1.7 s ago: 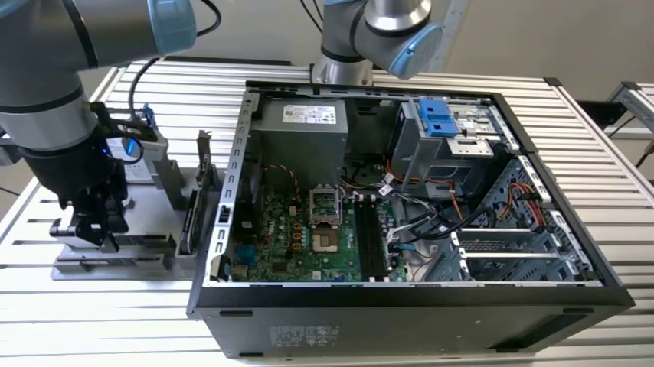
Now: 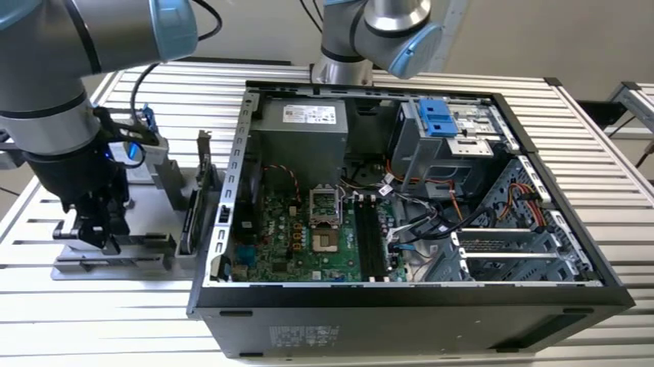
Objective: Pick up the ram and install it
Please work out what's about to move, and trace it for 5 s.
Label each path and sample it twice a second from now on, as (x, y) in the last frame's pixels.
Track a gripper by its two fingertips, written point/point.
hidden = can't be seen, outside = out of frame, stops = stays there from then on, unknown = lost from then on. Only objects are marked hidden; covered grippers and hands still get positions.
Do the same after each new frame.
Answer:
gripper: (124, 215)/(101, 263) (125, 216)/(102, 265) (124, 217)/(101, 265) (120, 217)/(97, 265) (119, 217)/(95, 265) (118, 215)/(94, 264) (117, 212)/(93, 261) (116, 211)/(92, 261) (113, 216)/(89, 267) (112, 218)/(88, 271) (113, 211)/(92, 266)

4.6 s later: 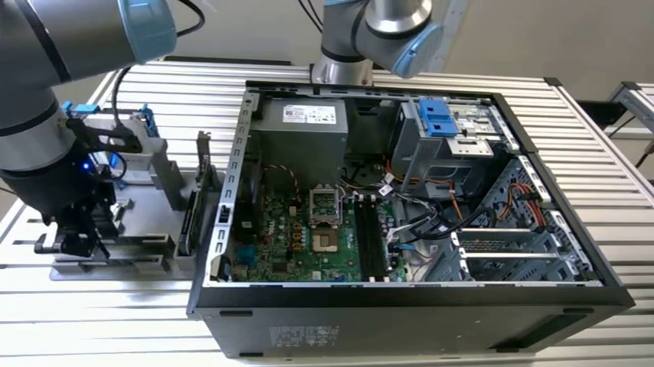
gripper: (112, 217)/(89, 270) (113, 211)/(92, 266) (111, 213)/(90, 269) (110, 214)/(89, 271) (107, 220)/(85, 278) (107, 223)/(85, 281) (108, 225)/(86, 283) (108, 226)/(87, 285) (109, 228)/(88, 286) stops

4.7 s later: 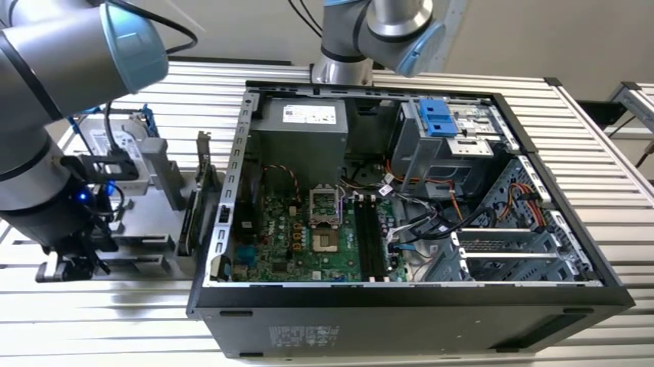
gripper: (111, 231)/(91, 289) (111, 232)/(91, 289) (111, 232)/(91, 289) (105, 263)/(105, 263) (105, 263)/(105, 263) (105, 263)/(105, 263) (105, 263)/(105, 263) (104, 262)/(104, 262) (103, 260)/(103, 260) stops

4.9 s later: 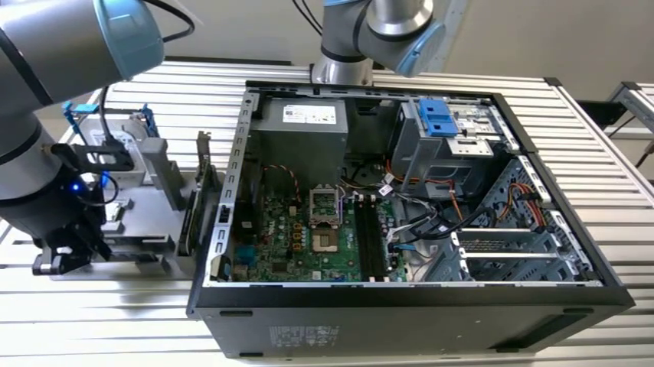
RAM stick: (104, 257) (103, 255) (102, 253) (101, 252) (100, 250) (99, 248) stops
gripper: (100, 257)/(100, 257) (99, 255)/(99, 255) (97, 254)/(97, 254) (96, 252)/(96, 252) (95, 250)/(95, 250) stops

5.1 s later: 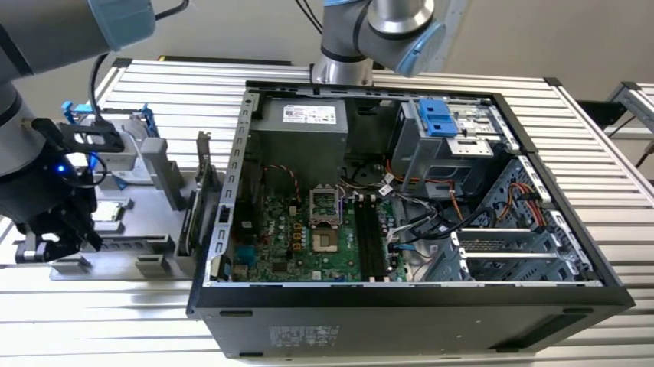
RAM stick: (96, 246) (95, 244) (94, 243) (93, 242) (92, 239) (90, 238) (89, 237) (88, 235) (86, 233) stops
gripper: (91, 246)/(91, 246) (90, 245)/(90, 245) (89, 244)/(89, 244) (88, 242)/(88, 242) (86, 240)/(86, 240) (85, 239)/(85, 239) (83, 237)/(83, 237) (82, 235)/(82, 235) (80, 233)/(80, 233) stops

